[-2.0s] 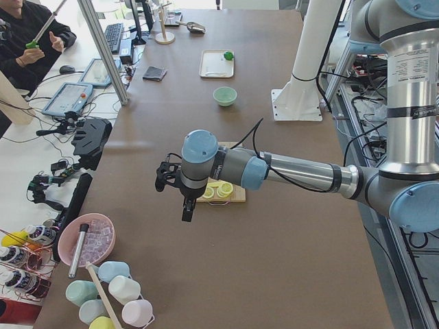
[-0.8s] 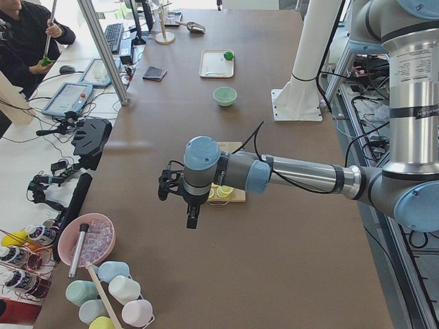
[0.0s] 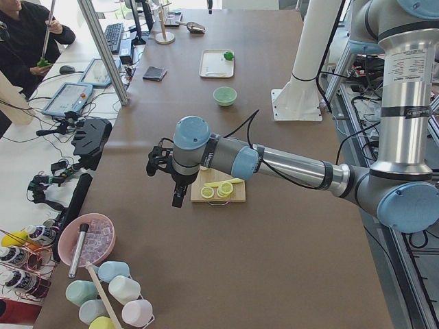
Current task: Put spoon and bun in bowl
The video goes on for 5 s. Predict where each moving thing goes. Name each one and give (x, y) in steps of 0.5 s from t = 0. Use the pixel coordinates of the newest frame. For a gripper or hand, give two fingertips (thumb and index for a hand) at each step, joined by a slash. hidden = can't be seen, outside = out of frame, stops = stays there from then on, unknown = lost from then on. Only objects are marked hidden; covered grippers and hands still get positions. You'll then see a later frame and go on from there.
robot's left gripper: (178, 204)/(184, 180) (170, 192)/(179, 170) (180, 180)/(187, 160) (194, 177)/(200, 159) (196, 176)/(203, 159) (196, 176)/(203, 159) (196, 176)/(203, 159) (195, 174)/(202, 157) (195, 170)/(202, 153) (200, 170)/(207, 155) (197, 171)/(203, 160)
robot's right gripper: (210, 15)/(209, 11) (206, 31)/(204, 26) (207, 44)/(207, 39) (211, 58)/(211, 52) (213, 71)/(213, 64) (212, 76)/(213, 70) (211, 77)/(212, 73) (211, 77)/(212, 76) (208, 70)/(208, 69) (206, 71)/(207, 70) (207, 75)/(208, 74)

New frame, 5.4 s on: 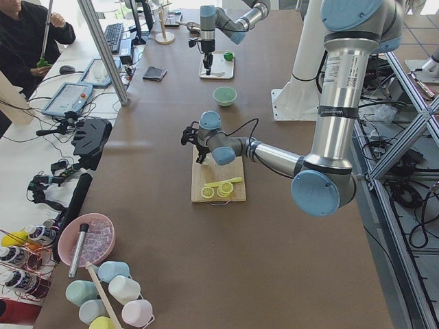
white spoon: (215, 74) hidden hidden hidden (218, 95) (218, 94) (218, 94) (217, 94) hidden hidden (217, 94)
white bun: (205, 160) (204, 134) (204, 109) (206, 101) hidden hidden hidden (224, 99) stops
hand on the right: (50, 15)/(50, 21) (48, 14)/(47, 20) (45, 12)/(44, 19) (48, 14)/(47, 20) (44, 18)/(45, 23) (44, 18)/(45, 23) (45, 18)/(45, 23) (47, 17)/(45, 23) (48, 17)/(46, 22) (44, 15)/(41, 20) (39, 14)/(36, 18)
robot's left gripper: (201, 162)/(202, 158) (204, 140)/(205, 137) (200, 112)/(200, 109) (201, 104)/(202, 102) (214, 93)/(214, 90) (219, 94)/(219, 92) (218, 96)/(218, 88) (214, 97)/(215, 83) (203, 113)/(207, 100) (180, 144)/(187, 130) (161, 186)/(171, 167)
robot's right gripper: (208, 76)/(208, 75) (212, 82)/(212, 81) (218, 92)/(219, 90) (216, 92)/(217, 89) (208, 76)/(210, 71) (207, 63)/(208, 58) (207, 60)/(208, 55) (206, 59)/(207, 53) (204, 47)/(202, 41) (203, 28)/(200, 22) (207, 20)/(206, 14)

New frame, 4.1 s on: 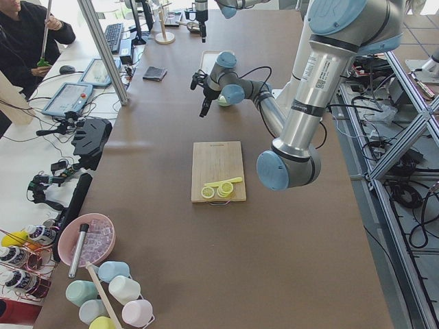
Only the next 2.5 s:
hand on the right: (48, 16)/(46, 22) (43, 15)/(40, 20) (38, 13)/(34, 18) (35, 12)/(32, 15) (33, 10)/(30, 13) (32, 9)/(29, 12)
robot's left gripper: (200, 118)/(204, 106) (174, 152)/(181, 137) (162, 193)/(171, 174) (172, 220)/(178, 198) (178, 222)/(182, 199) (178, 223)/(182, 199)
robot's right gripper: (203, 43)/(201, 36) (203, 25)/(201, 19) (208, 20)/(207, 14) (211, 17)/(211, 11) (212, 14)/(212, 8) (212, 13)/(213, 7)

